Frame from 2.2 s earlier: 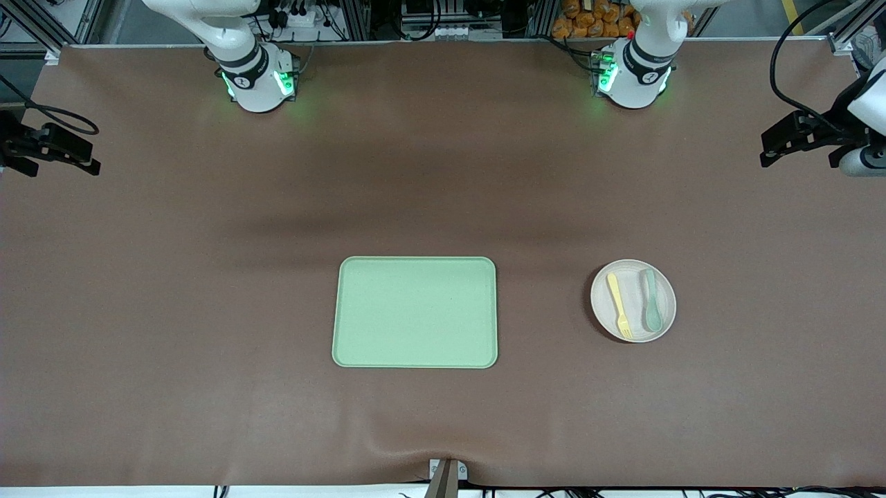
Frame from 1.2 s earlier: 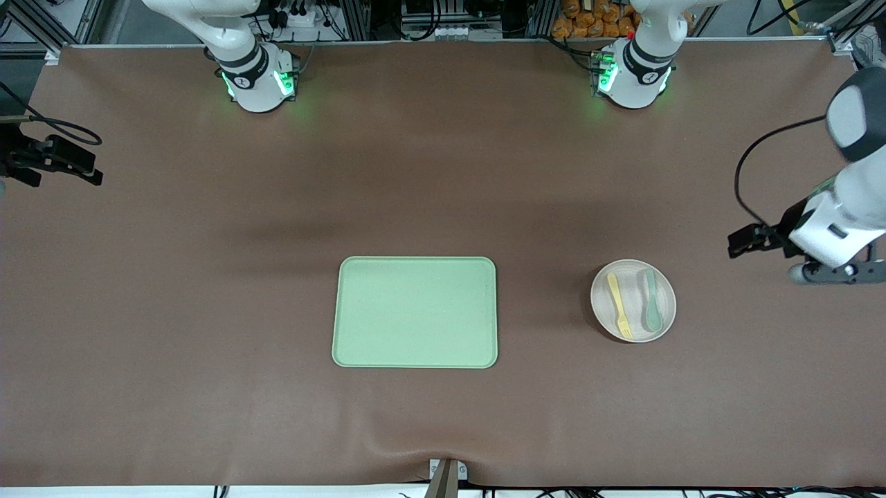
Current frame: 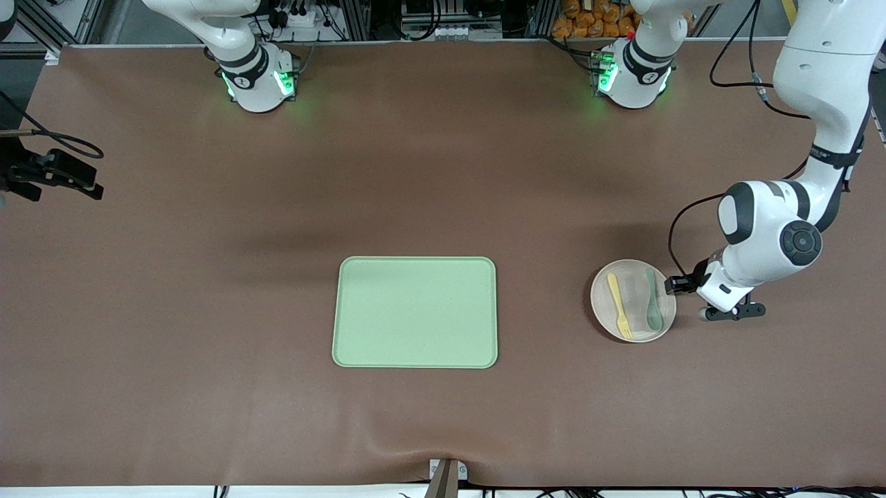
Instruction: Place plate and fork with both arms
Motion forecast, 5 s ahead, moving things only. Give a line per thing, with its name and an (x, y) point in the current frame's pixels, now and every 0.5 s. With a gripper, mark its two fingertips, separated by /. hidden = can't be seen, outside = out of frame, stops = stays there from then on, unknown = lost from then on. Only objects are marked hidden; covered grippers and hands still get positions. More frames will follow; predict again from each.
round beige plate: (633, 300) (634, 299) (610, 300) (559, 303) (508, 306) (475, 307) (450, 306) (442, 307) stops
yellow fork: (619, 306) (621, 306) (598, 307) (547, 309) (496, 311) (464, 311) (440, 311) (432, 312) stops
pale green spoon: (652, 302) (653, 301) (630, 302) (580, 305) (529, 308) (496, 308) (470, 308) (461, 309) stops
robot's left gripper: (668, 291)/(689, 289) (664, 294)/(678, 292) (668, 297)/(671, 296) (636, 309)/(637, 309) (559, 305)/(560, 305) (494, 300)/(496, 300) (483, 302)/(485, 302) (471, 306)/(484, 307) (483, 303)/(524, 307) (644, 270)/(692, 265) (762, 211)/(813, 200)
robot's right gripper: (43, 196)/(100, 195) (41, 199)/(99, 198) (42, 197)/(99, 197) (52, 186)/(107, 185) (110, 208)/(161, 203) (151, 234)/(197, 227) (186, 253)/(229, 245) (266, 267)/(305, 254) (336, 279)/(373, 261) (382, 295)/(415, 275) (398, 303)/(431, 285)

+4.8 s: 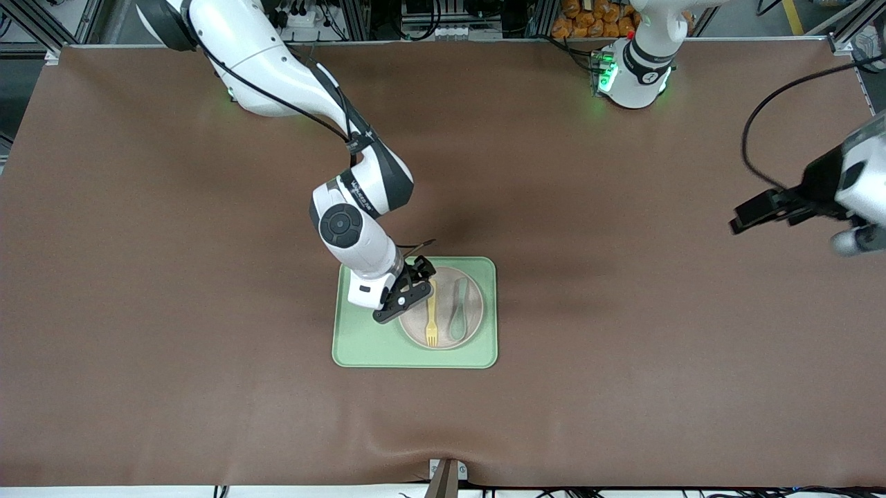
robot's left gripper: (734, 230)/(784, 221) (781, 198)/(832, 186) (788, 196)/(844, 187) (805, 192)/(864, 182) (794, 191)/(854, 183) stops
robot's right gripper: (393, 302)/(426, 282) (405, 298)/(439, 281) (408, 296)/(443, 284) (410, 299)/(444, 288) (410, 300)/(444, 289) (407, 303)/(441, 293) (411, 303)/(440, 294) (418, 304)/(433, 299) (422, 303)/(429, 301) (425, 305)/(433, 302) (407, 300)/(415, 297)

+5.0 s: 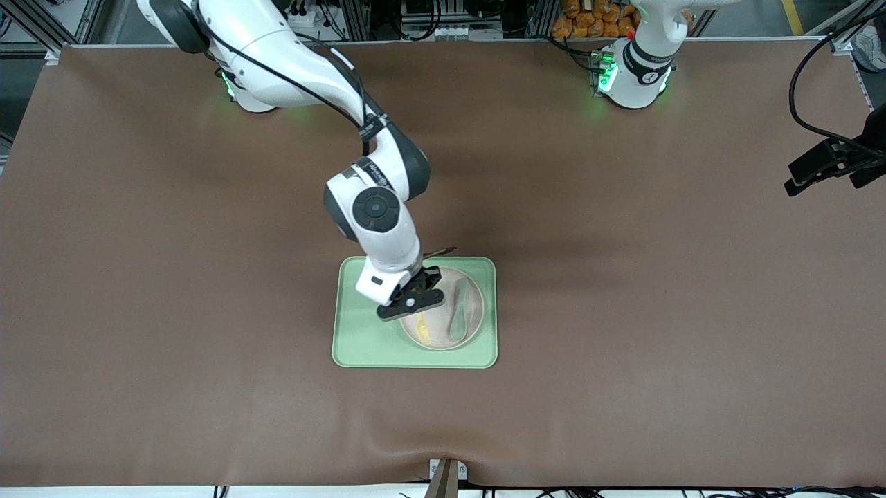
yellow fork: (418, 310) (360, 323) (355, 317) stops
robot's left gripper: (791, 191)/(851, 183) (791, 191)/(851, 183) (790, 191)/(850, 183) (794, 190)/(855, 182) (797, 190)/(857, 182) (798, 192)/(859, 184) (796, 192)/(856, 184) (798, 192)/(858, 184) (792, 190)/(852, 183) (770, 176)/(831, 172) (773, 171)/(834, 167)
robot's right gripper: (409, 299)/(417, 297) (355, 311)/(363, 310) (354, 302)/(362, 302) (368, 295)/(369, 295) (366, 296)/(367, 296) (358, 300)/(361, 300) (294, 291)/(326, 292) (193, 268)/(238, 267) (95, 225)/(147, 220) (60, 174)/(116, 172) (45, 166)/(103, 165)

